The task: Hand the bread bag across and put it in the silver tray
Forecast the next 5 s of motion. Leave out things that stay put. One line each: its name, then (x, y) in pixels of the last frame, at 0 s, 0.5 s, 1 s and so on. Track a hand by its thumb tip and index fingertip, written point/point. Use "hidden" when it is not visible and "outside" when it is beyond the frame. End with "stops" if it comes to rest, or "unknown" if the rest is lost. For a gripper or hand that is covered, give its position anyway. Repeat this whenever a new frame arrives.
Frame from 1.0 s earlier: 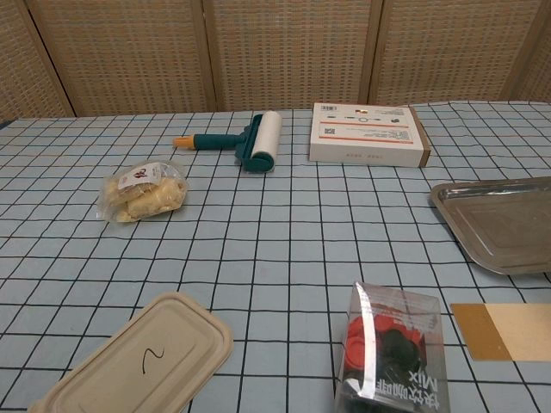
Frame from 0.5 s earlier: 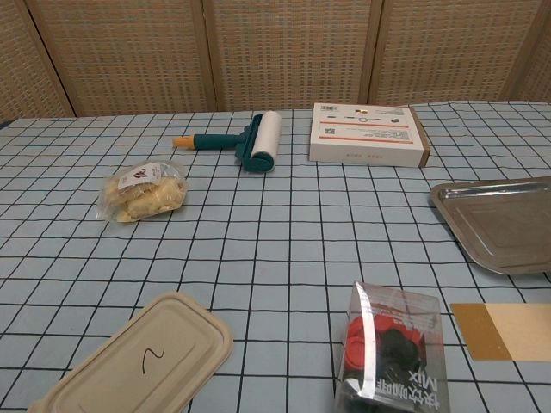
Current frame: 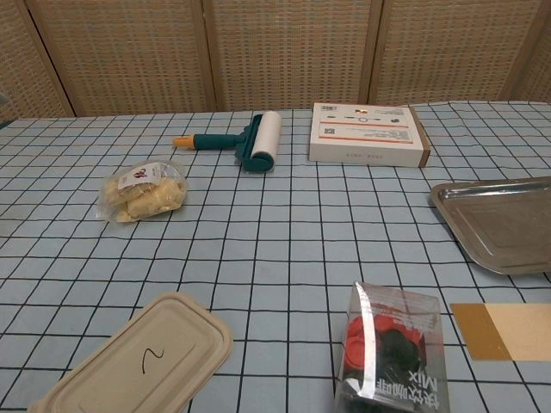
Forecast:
clear bag of bread: (143, 191) (143, 191) (144, 190) (163, 174) (259, 154) (344, 183) (365, 192) stops
left robot hand: outside (78, 195)/(111, 131) (117, 212)/(148, 156) (149, 195)/(169, 147) (242, 177)/(261, 122) (308, 193)/(336, 116) (273, 172)/(305, 87) (104, 165)/(145, 65) outside outside outside
right robot hand: outside outside outside outside outside outside outside outside outside (419, 208)/(393, 116) (370, 224)/(358, 153)

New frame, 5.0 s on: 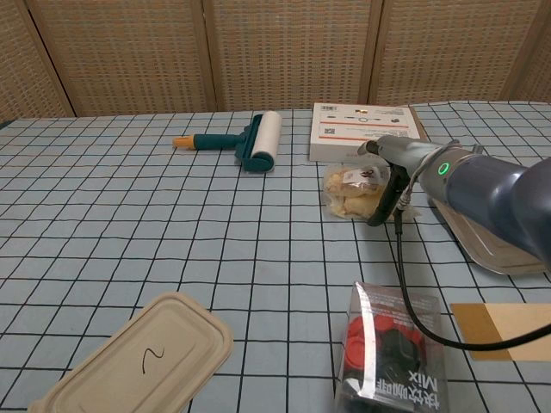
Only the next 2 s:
clear bag of bread: (367, 193) (356, 208) (380, 139) (496, 157) (508, 202)
right robot hand: (370, 224)/(358, 153) (362, 234)/(357, 181) (387, 164)/(386, 111) (509, 184)/(511, 133) outside

